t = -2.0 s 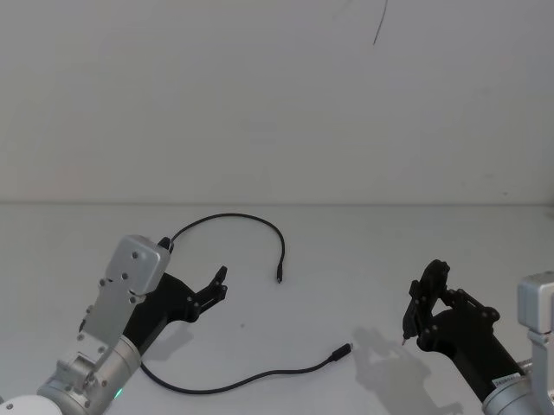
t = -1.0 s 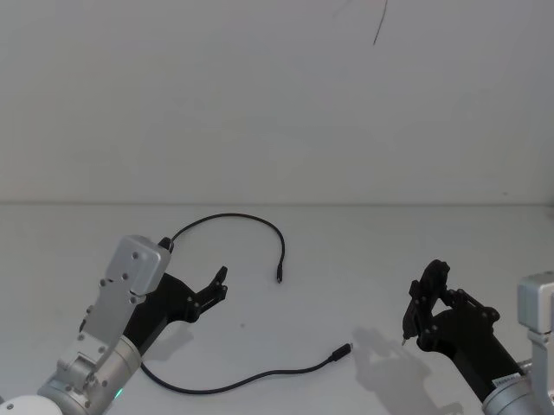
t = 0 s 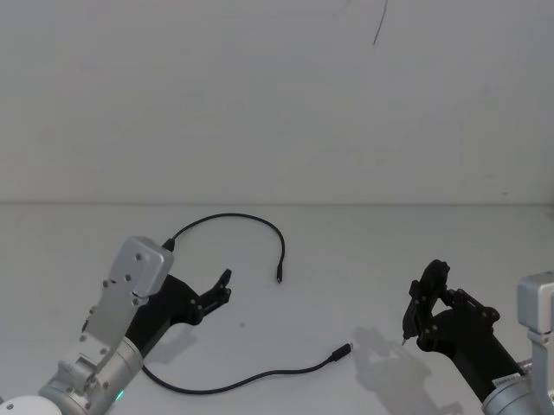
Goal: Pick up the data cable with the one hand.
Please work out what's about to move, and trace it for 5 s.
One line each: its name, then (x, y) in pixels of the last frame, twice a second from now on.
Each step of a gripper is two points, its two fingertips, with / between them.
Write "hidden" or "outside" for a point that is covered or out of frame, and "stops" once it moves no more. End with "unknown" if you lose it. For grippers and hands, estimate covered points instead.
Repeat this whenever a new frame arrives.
black electric screwdriver: (424, 298) (424, 298) (424, 298) (424, 298) (424, 298) (424, 298) (424, 298) (424, 298) (424, 298) (424, 298) (428, 287)
robot's left gripper: (176, 241)/(229, 273) (208, 263)/(255, 303) (244, 297)/(281, 346) (262, 316)/(289, 366) (264, 317)/(290, 362) (258, 322)/(283, 365) (260, 330)/(284, 375) (256, 334)/(279, 381) (254, 343)/(276, 391) (258, 354)/(273, 388) (260, 367)/(265, 377)

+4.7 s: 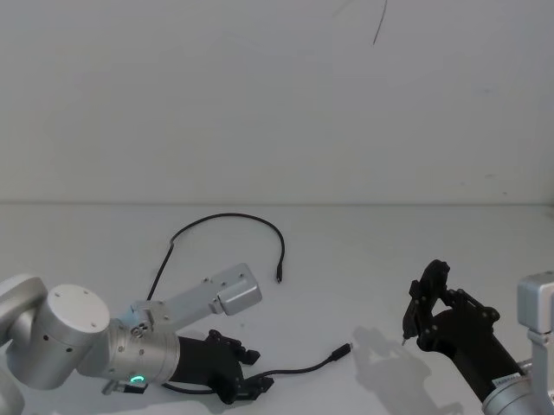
black data cable: (227, 309) (226, 306) (225, 303) (222, 298) (207, 289) (192, 285) (185, 283) stops
black electric screwdriver: (424, 298) (430, 280) (436, 261) (439, 235) (429, 228) (408, 214) (381, 189) (356, 183) (336, 178) (324, 178) (320, 180)
robot's left gripper: (259, 359)/(270, 383) (260, 370)/(262, 374) (263, 368)/(265, 372) (260, 357)/(261, 362) (238, 336)/(239, 340) (216, 319)/(218, 323) (209, 314)/(211, 318) stops
robot's right gripper: (417, 287)/(433, 283) (417, 287)/(433, 283) (427, 260)/(443, 256) (434, 221)/(449, 218) (424, 214)/(438, 212) (400, 203)/(414, 200) (371, 172)/(386, 167) (347, 169)/(361, 164) (325, 163)/(339, 158) (313, 163)/(327, 158) (310, 166)/(323, 161)

